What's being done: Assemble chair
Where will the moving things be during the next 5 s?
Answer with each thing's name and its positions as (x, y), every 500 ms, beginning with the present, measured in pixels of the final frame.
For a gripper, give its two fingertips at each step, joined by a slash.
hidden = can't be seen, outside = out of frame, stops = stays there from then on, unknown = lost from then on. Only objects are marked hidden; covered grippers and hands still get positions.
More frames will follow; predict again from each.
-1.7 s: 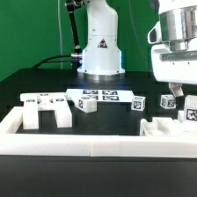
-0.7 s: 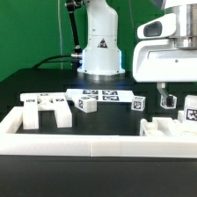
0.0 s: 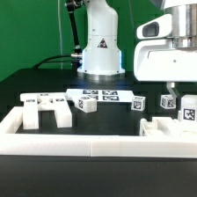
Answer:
gripper: (182, 105)/outside (183, 105)/(195, 107) (185, 105)/(191, 108) (187, 105)/(188, 108) (188, 102)/(195, 110) (182, 104)/outside (178, 105)/outside (172, 105)/outside (184, 105)/outside (184, 105)/outside (184, 105)/outside

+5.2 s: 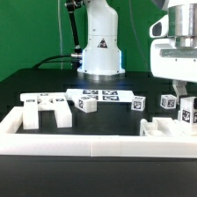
gripper: (185, 105)/outside (189, 104)/(195, 108) (192, 105)/(195, 108) (189, 102)/outside (183, 103)/outside (174, 104)/outside (177, 104)/outside (184, 105)/outside (184, 104)/outside (187, 104)/outside (192, 103)/outside

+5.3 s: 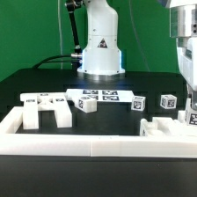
gripper: (193, 103)/(195, 107) (192, 102)/outside (183, 102)/outside (177, 104)/outside (174, 106)/outside (178, 106)/outside (184, 106)/outside (185, 106)/outside (190, 105)/(195, 109) (191, 105)/(194, 109) (185, 103)/outside

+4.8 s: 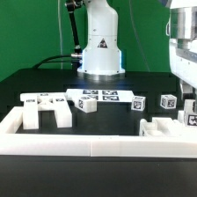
gripper: (189, 103)/outside (181, 104)/outside (175, 105)/outside (173, 106)/outside (177, 107)/outside (181, 107)/outside (183, 107)/(195, 110) (187, 107)/(194, 111) (188, 107)/(191, 111) (185, 104)/outside (178, 104)/outside

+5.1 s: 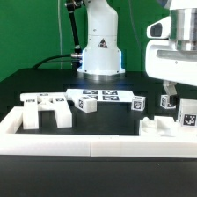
white chair leg: (188, 118) (188, 118) (186, 118) (180, 118) stops
white chair seat: (168, 128) (168, 128) (166, 128) (159, 127) stops
gripper: (176, 104)/outside (171, 106)/outside (179, 107)/(195, 109) (174, 107)/(191, 109) (166, 96)/(189, 98) (151, 90)/(187, 93) (126, 83)/(160, 82) (119, 83)/(149, 81) (110, 85)/(136, 82) (95, 88)/(121, 84) (93, 89)/(118, 85)

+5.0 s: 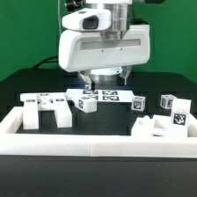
gripper: (93, 89)/(118, 85) (86, 90)/(111, 86) (83, 87)/(109, 84) (81, 90)/(107, 86) (80, 90)/(105, 88) (79, 96)/(103, 91) (76, 99)/(101, 94) (77, 102)/(101, 98) (77, 106)/(101, 101) (78, 106)/(98, 102) (83, 105)/(94, 103)

